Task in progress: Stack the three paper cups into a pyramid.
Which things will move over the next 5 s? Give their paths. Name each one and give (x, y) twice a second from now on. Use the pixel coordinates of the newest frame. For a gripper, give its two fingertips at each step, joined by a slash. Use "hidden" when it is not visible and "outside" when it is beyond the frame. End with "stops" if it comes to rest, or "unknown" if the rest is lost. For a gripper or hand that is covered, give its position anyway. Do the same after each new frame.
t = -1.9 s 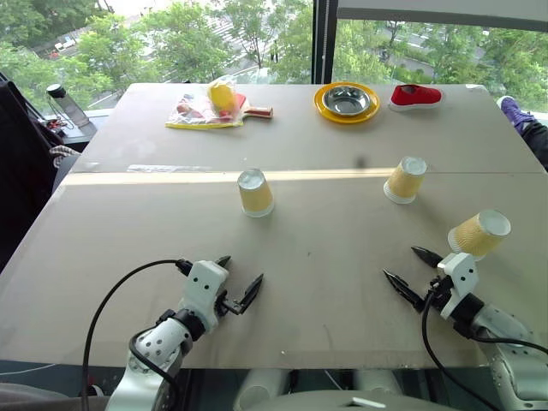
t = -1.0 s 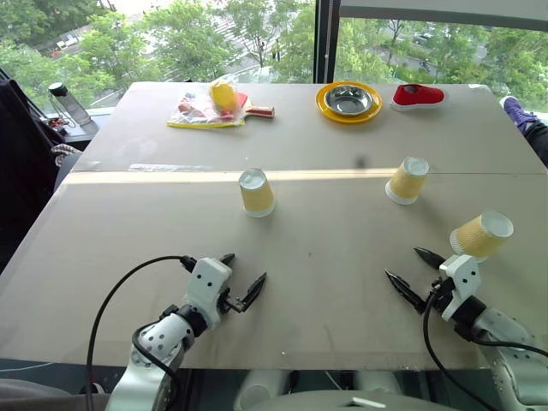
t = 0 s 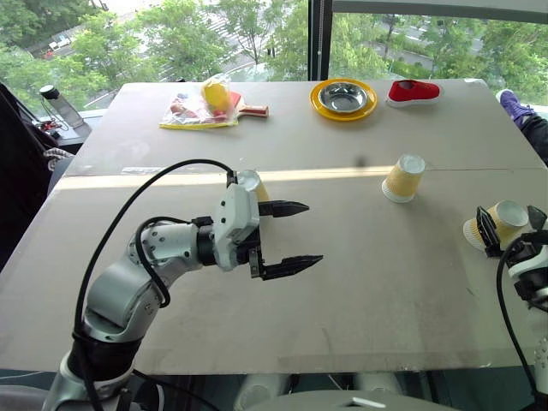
yellow paper cup: (496, 226) (497, 226) (498, 227) (499, 227) (381, 211) (324, 209) (314, 209) stops
yellow paper cup: (404, 180) (404, 180) (404, 180) (404, 180) (395, 176) (397, 176) (392, 175) (384, 176) (365, 192) (345, 207) (344, 210)
yellow paper cup: (251, 194) (251, 194) (251, 194) (251, 194) (245, 196) (243, 196) (239, 198) (236, 199) (238, 198) stops
left gripper: (309, 207)/(323, 257) (308, 208)/(321, 259) (306, 209)/(319, 260) (305, 212)/(317, 263) (257, 214)/(276, 255) (231, 215)/(256, 251) (244, 190)/(271, 225) (256, 176)/(283, 209) (250, 194)/(276, 229) (244, 212)/(269, 248) (242, 211)/(267, 248)
right gripper: (478, 206)/(527, 205) (481, 207)/(529, 209) (485, 208)/(530, 213) (490, 208)/(531, 215) (370, 205)/(401, 192) (310, 204)/(335, 179) (345, 180)/(374, 164) (374, 162)/(405, 155) (354, 180)/(381, 170) (333, 198)/(356, 184) (332, 199)/(359, 181)

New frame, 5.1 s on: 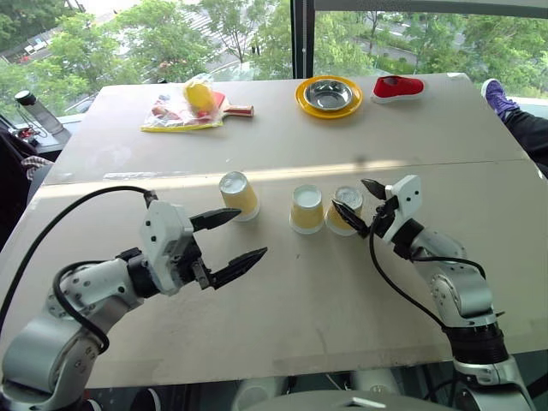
yellow paper cup: (240, 196) (243, 195) (243, 195) (248, 187) (282, 167) (334, 165) (343, 176) (339, 178) stops
left gripper: (241, 211)/(267, 248) (201, 181)/(241, 199) (219, 184)/(254, 196) (232, 173)/(263, 178) (269, 150)/(298, 161) (325, 141)/(351, 161) (337, 151)/(359, 175) (335, 153)/(356, 179) (332, 152)/(354, 188) (317, 154)/(340, 189) (302, 155)/(325, 189)
right gripper: (331, 199)/(360, 180) (355, 229)/(378, 196) (363, 239)/(384, 198) (367, 228)/(392, 187) (385, 224)/(411, 183) (402, 226)/(430, 187) (405, 224)/(437, 188) (406, 222)/(440, 186) (408, 225)/(441, 189) (409, 230)/(440, 195) (411, 235)/(439, 200)

